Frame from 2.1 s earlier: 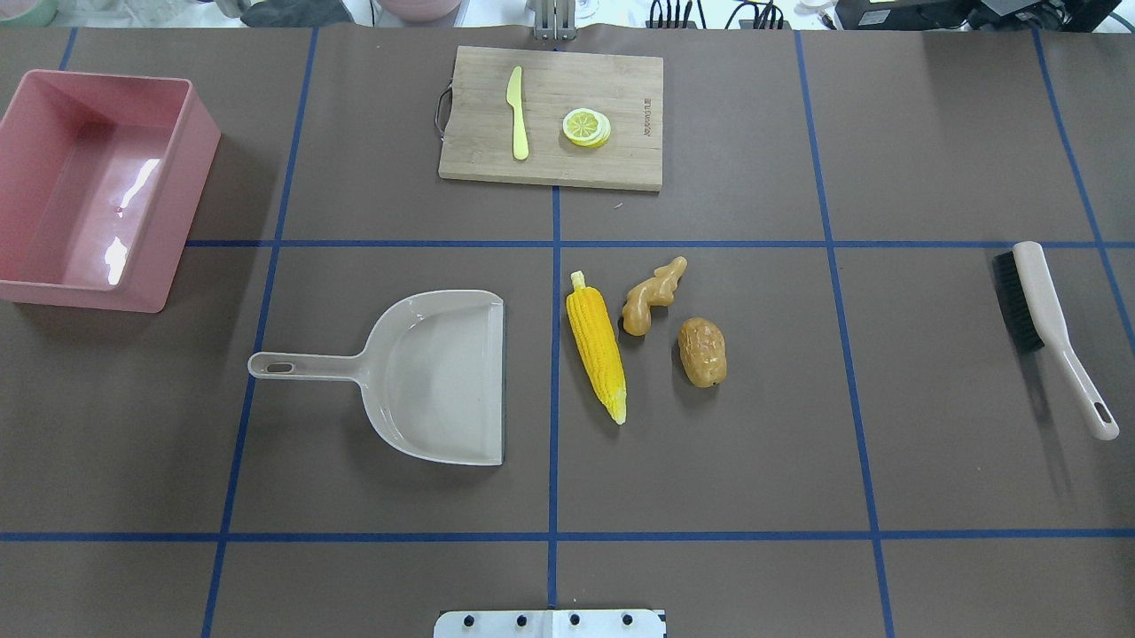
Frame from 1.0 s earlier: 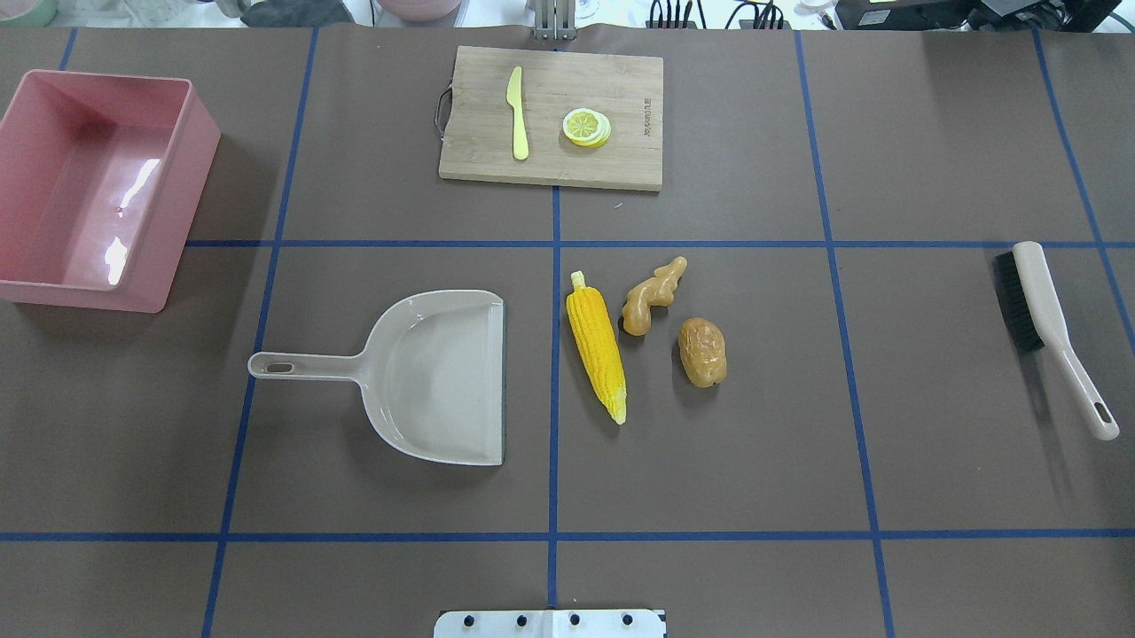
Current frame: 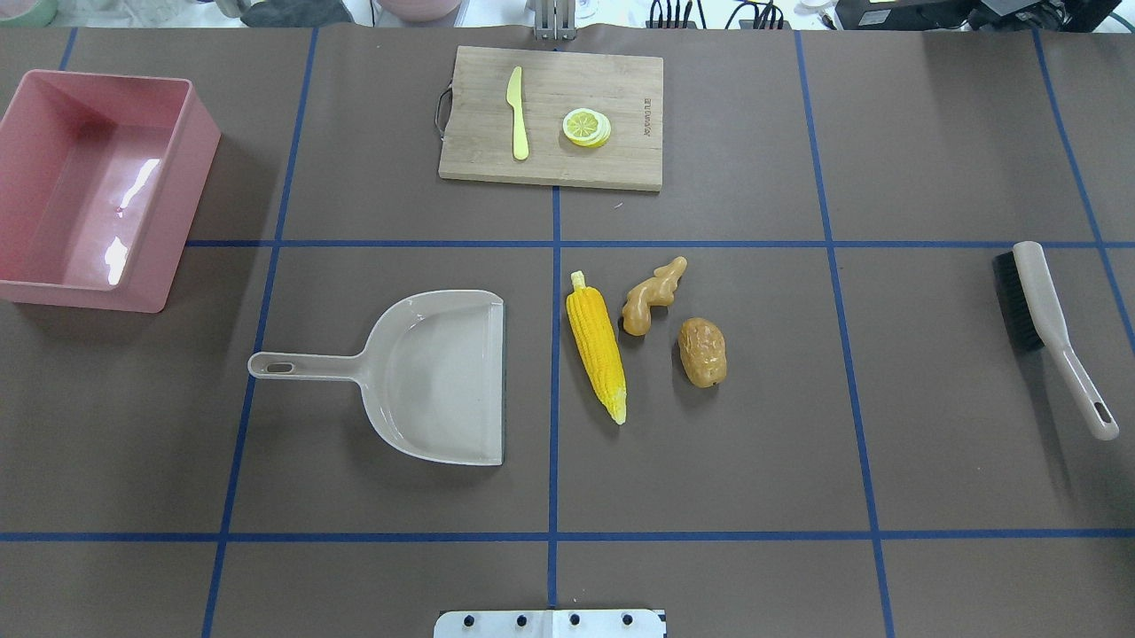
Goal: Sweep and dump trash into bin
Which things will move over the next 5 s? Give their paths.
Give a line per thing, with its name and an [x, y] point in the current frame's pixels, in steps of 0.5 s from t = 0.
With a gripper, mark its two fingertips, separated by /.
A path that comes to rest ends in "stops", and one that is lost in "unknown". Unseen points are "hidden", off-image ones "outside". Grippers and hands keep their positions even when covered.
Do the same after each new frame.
robot's left gripper: outside outside outside outside [135, 121]/[171, 173] [278, 205]/[298, 270] [337, 295]/[345, 365] [311, 340]/[312, 413] [308, 351]/[308, 422] [317, 352]/[316, 419] [324, 355]/[324, 418]
robot's right gripper: outside outside [1130, 307]/outside [1085, 338]/outside [1078, 368]/outside [1082, 398]/outside [1074, 408]/outside [1065, 412]/outside [1043, 397]/[1112, 393] [1030, 387]/[1097, 383] [1039, 390]/[1083, 387]

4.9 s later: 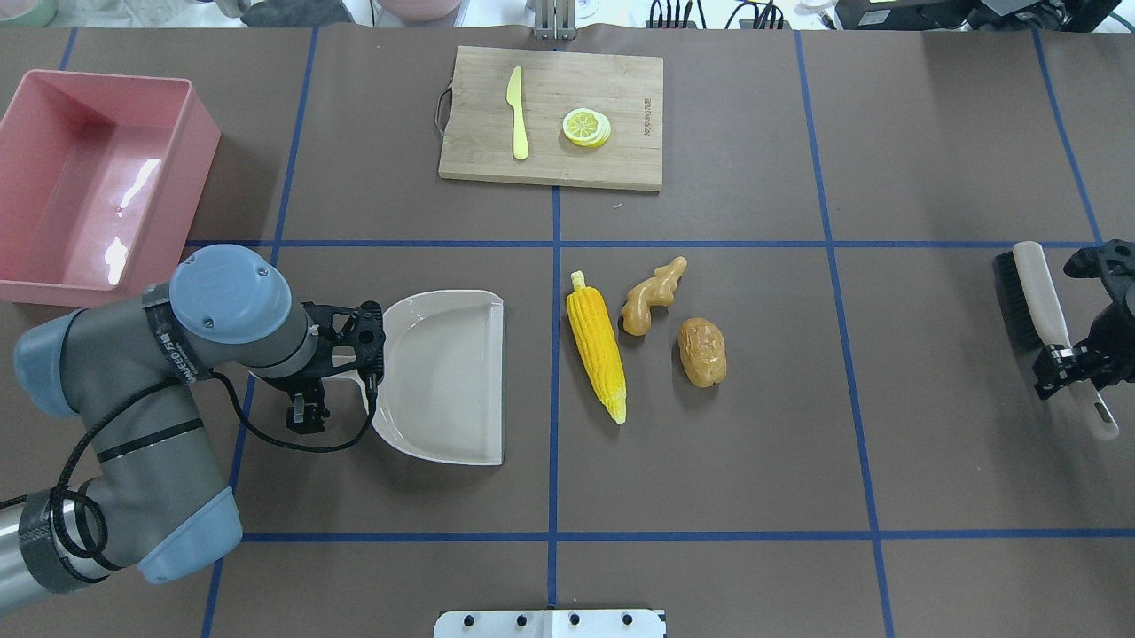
beige dustpan: [411, 376] [406, 373] [376, 361] [366, 338] [394, 318] [422, 308] [449, 306] [469, 314] [482, 324] [487, 334] [488, 336]
white brush with black bristles: [1050, 326] [1050, 326] [1050, 326] [1050, 326] [1050, 326] [1045, 317] [1038, 302] [1003, 294] [958, 286] [942, 278] [939, 275]
robot's left gripper: [324, 355]/[323, 418] [319, 372]/[318, 414] [275, 357]/[272, 380] [265, 330]/[262, 353] [295, 302]/[293, 324] [320, 307]/[319, 328] [349, 300]/[348, 320] [374, 316]/[374, 337] [386, 326]/[386, 347] [390, 336]/[390, 357] [390, 337]/[390, 358]
robot's right gripper: [1038, 389]/[1082, 387] [1044, 392]/[1081, 390] [1044, 391]/[1079, 389] [1044, 390]/[1079, 388] [1049, 390]/[1079, 388] [1055, 390]/[1075, 389] [1050, 374]/[1070, 373] [1010, 355]/[1030, 353] [962, 350]/[980, 346] stops

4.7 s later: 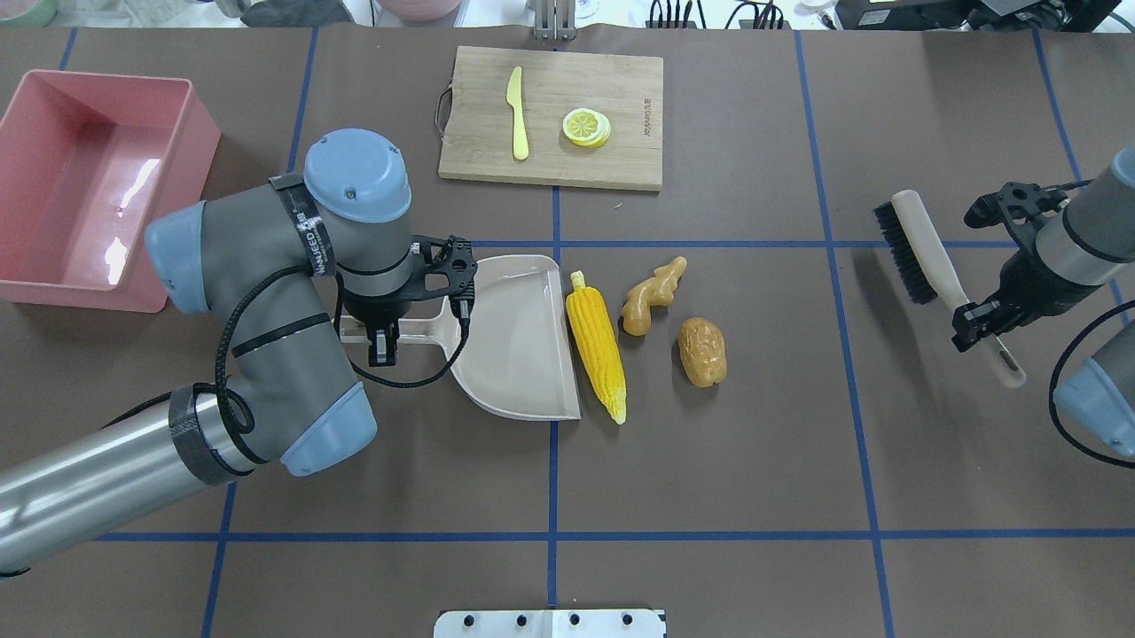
white brush with black bristles: [940, 276] [939, 274] [938, 272] [908, 266] [857, 298] [777, 316] [760, 332] [757, 345] [744, 362] [719, 375] [678, 363]
brown potato: [702, 353] [702, 353] [702, 353] [702, 353] [702, 353] [702, 353] [702, 353] [699, 354] [685, 358] [659, 361] [625, 358]
robot's right gripper: [956, 342]/[973, 337] [954, 346]/[970, 341] [954, 343]/[969, 342] [911, 343]/[925, 344] [844, 371]/[857, 370] [773, 382]/[787, 382] [764, 398]/[779, 399] [763, 409]/[779, 412] [755, 431]/[771, 433] [723, 443]/[739, 445] [673, 429]/[689, 432]

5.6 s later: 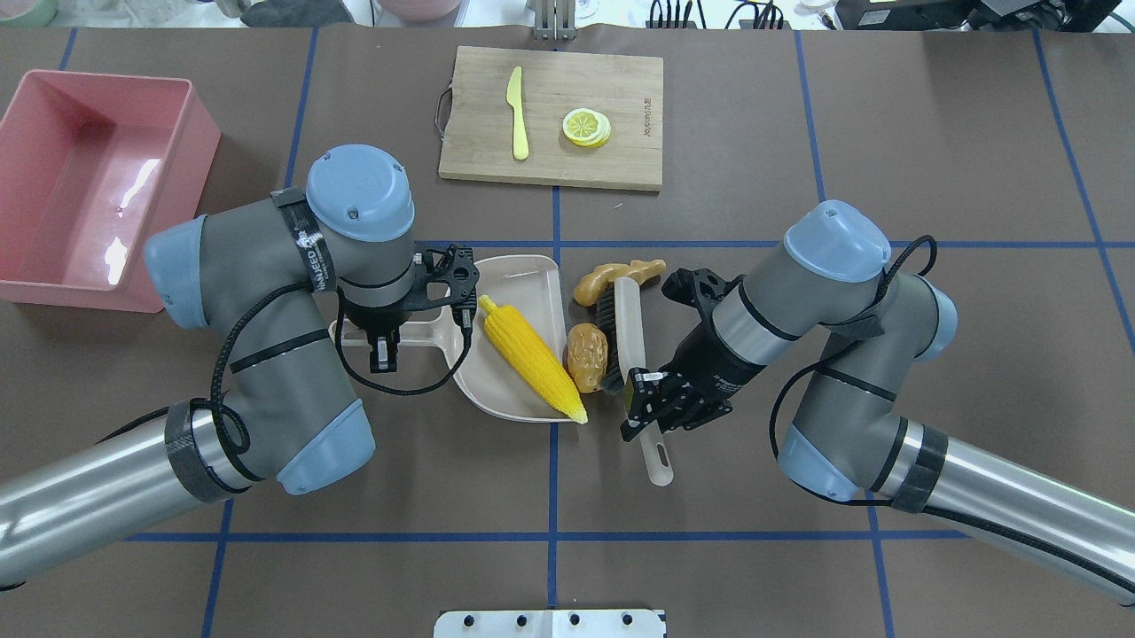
white brush with black bristles: [633, 367] [597, 374] [562, 380] [585, 343] [654, 281] [694, 275] [695, 294] [667, 306] [639, 318] [625, 323] [604, 325]
yellow corn cob: [532, 358] [522, 364] [512, 368] [513, 364] [523, 362] [520, 359] [518, 356] stops
ginger root: [617, 278] [617, 278] [617, 278] [615, 278] [614, 278] [614, 278] [614, 278] [594, 276] [573, 273] [558, 274] [546, 273]
brown potato: [587, 356] [554, 339] [521, 321] [514, 313] [518, 308] [516, 307] stops
robot's right gripper: [626, 434]/[643, 437] [586, 448]/[604, 450] [546, 450]/[565, 454] [539, 428]/[559, 433] [634, 349]/[652, 355] [691, 339]/[707, 343] [680, 373]/[696, 376] [658, 385]/[674, 387] [634, 384]/[651, 386] [620, 388]/[637, 390] [598, 390]/[615, 392]

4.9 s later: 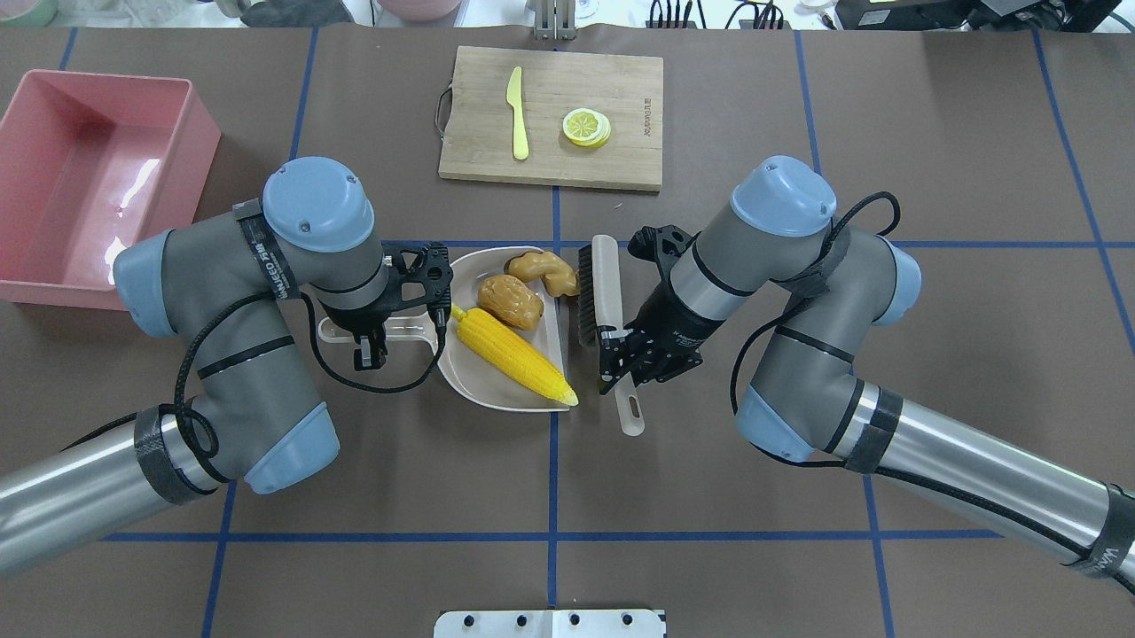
beige dustpan: [472, 330] [470, 328] [470, 328] [470, 328] [470, 316] [473, 305] [465, 266] [415, 196] [294, 118] [118, 57] [27, 32]
white brush with black bristles: [607, 323] [587, 337] [572, 347] [559, 353] [553, 342] [610, 281] [703, 224] [807, 209] [914, 232] [994, 284] [1003, 285]
yellow corn cob: [513, 354] [509, 354] [505, 356] [498, 360] [498, 344] [505, 332] [501, 296] [455, 226] [339, 137] [159, 57] [28, 22]
ginger root: [548, 273] [532, 273] [522, 271] [513, 271] [515, 259] [525, 251] [518, 212] [463, 138] [321, 53] [156, 0] hidden
brown potato: [511, 301] [508, 303] [504, 308] [500, 310] [499, 297] [501, 284] [490, 245] [435, 174] [302, 90] [154, 30] hidden
robot's left gripper: [381, 334]/[381, 355] [379, 334]/[380, 355] [379, 334]/[379, 355] [380, 332]/[381, 353] [386, 328]/[387, 348] [389, 323]/[391, 343] [384, 295]/[386, 315] [341, 238]/[346, 259] [227, 190]/[237, 210] [40, 148]/[55, 163] outside
robot's right gripper: [600, 389]/[618, 391] [581, 404]/[599, 405] [561, 416]/[579, 418] [538, 420]/[557, 422] [538, 413]/[558, 415] [587, 348]/[608, 353] [675, 287]/[694, 292] [792, 277]/[811, 278] [925, 300]/[944, 296] [1018, 353]/[1038, 348] [1014, 346]/[1035, 344]

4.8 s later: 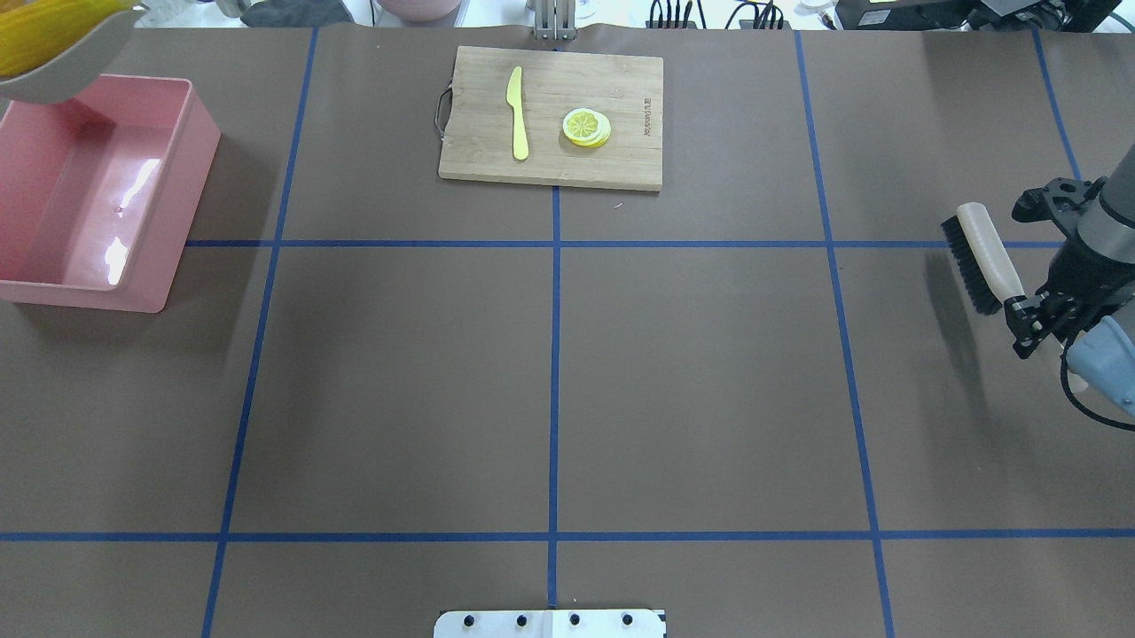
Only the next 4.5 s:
beige dustpan: [27, 32] hidden hidden [0, 85] [0, 100] [0, 123] [0, 141] [0, 152] [3, 166] [4, 178]
white brush with black bristles: [1005, 285] [999, 284] [994, 286] [985, 292] [975, 302] [976, 313] stops
yellow corn cob: [43, 27] [7, 15] hidden [0, 82] [3, 103] [4, 134] [4, 158] [6, 179] [11, 202] [11, 216]
ginger root: hidden hidden hidden hidden hidden [0, 51] [0, 69] [5, 92] [47, 119] [120, 165]
robot's right gripper: [1020, 351]/[1040, 348] [1005, 345]/[1025, 344] [996, 348]/[1016, 348] [987, 353]/[1007, 354] [982, 357]/[1004, 357] [961, 348]/[1026, 349] [955, 333]/[1022, 333] [1018, 270]/[1091, 263] outside outside

